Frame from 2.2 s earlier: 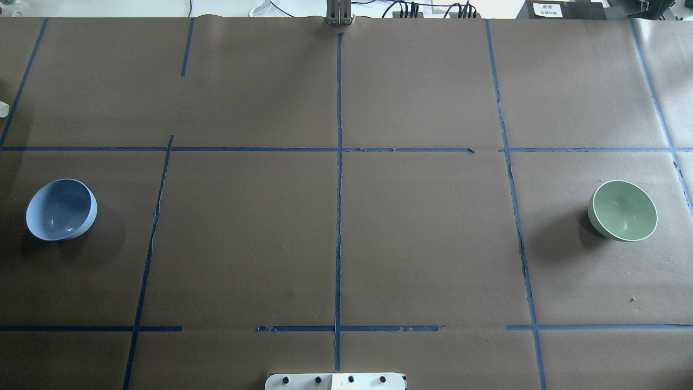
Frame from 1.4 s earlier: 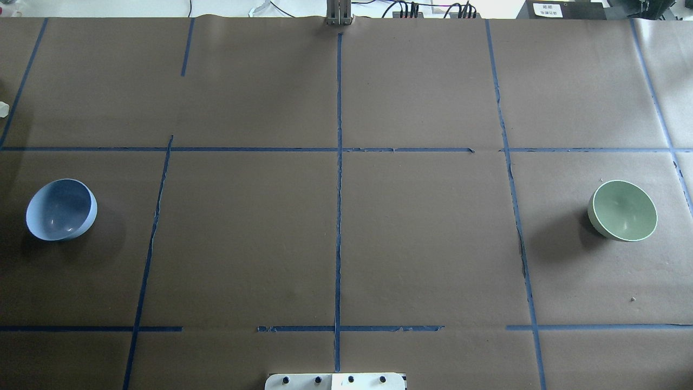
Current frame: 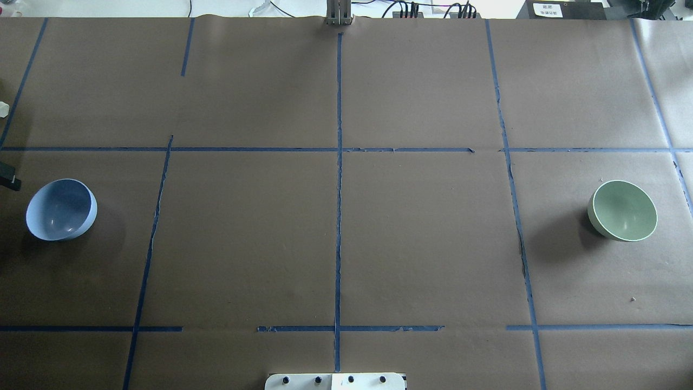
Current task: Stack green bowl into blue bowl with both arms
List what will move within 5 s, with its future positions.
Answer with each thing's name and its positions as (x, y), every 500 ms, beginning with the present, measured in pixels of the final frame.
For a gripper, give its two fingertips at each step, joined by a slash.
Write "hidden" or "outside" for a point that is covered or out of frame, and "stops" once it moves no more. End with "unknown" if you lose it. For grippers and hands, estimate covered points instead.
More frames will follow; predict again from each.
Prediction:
blue bowl: (62, 210) (63, 210) (63, 209) (107, 196) (198, 173) (319, 203) (335, 213) (340, 217) stops
robot's left gripper: outside/(18, 187) (5, 211)/(47, 209) (25, 218)/(54, 216) (63, 206)/(66, 206) (182, 189)/(184, 188) (295, 219)/(297, 218) (308, 228)/(313, 226) (314, 230)/(318, 228) (316, 230)/(323, 227) (296, 210)/(333, 195) (266, 187)/(302, 169)
robot's right gripper: outside outside outside outside outside outside outside outside outside (676, 173)/outside (636, 191)/(671, 187)

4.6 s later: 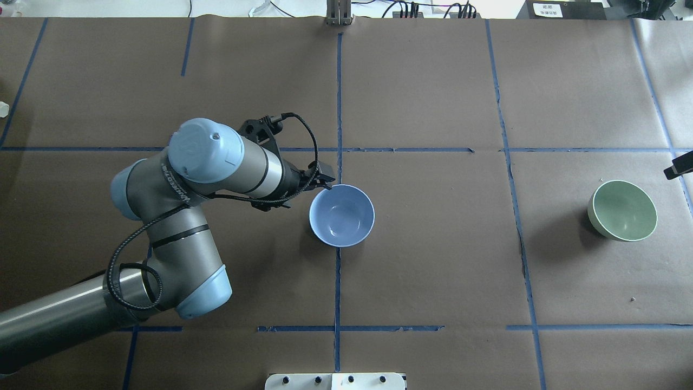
green bowl: (623, 211) (623, 211) (622, 211) (615, 206) (520, 186) (395, 170) (341, 200) (337, 202) (334, 204) (340, 209) (343, 211)
robot's left gripper: (287, 200)/(325, 183) (265, 187)/(301, 168) (263, 186)/(300, 168) (264, 185)/(301, 166) (251, 182)/(288, 163) (198, 176)/(234, 152) (185, 171)/(222, 147) stops
robot's right gripper: (664, 176)/outside (631, 195)/(665, 191) (627, 206)/(652, 203) (629, 200)/(631, 200) (550, 175)/(552, 175) (408, 182)/(410, 183) (368, 210)/(369, 210) (366, 211)/(368, 211) (360, 209)/(363, 210) (348, 200)/(372, 209) (398, 180)/(436, 196)

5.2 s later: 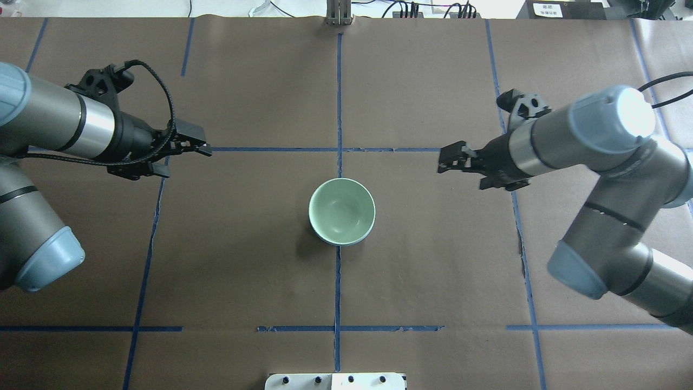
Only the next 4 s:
robot's left gripper: (170, 171)/(208, 151) (69, 164)/(111, 161) outside outside outside outside outside outside outside
robot's right gripper: (440, 170)/(478, 184) (569, 157)/(608, 159) (680, 153)/outside outside outside outside outside outside outside

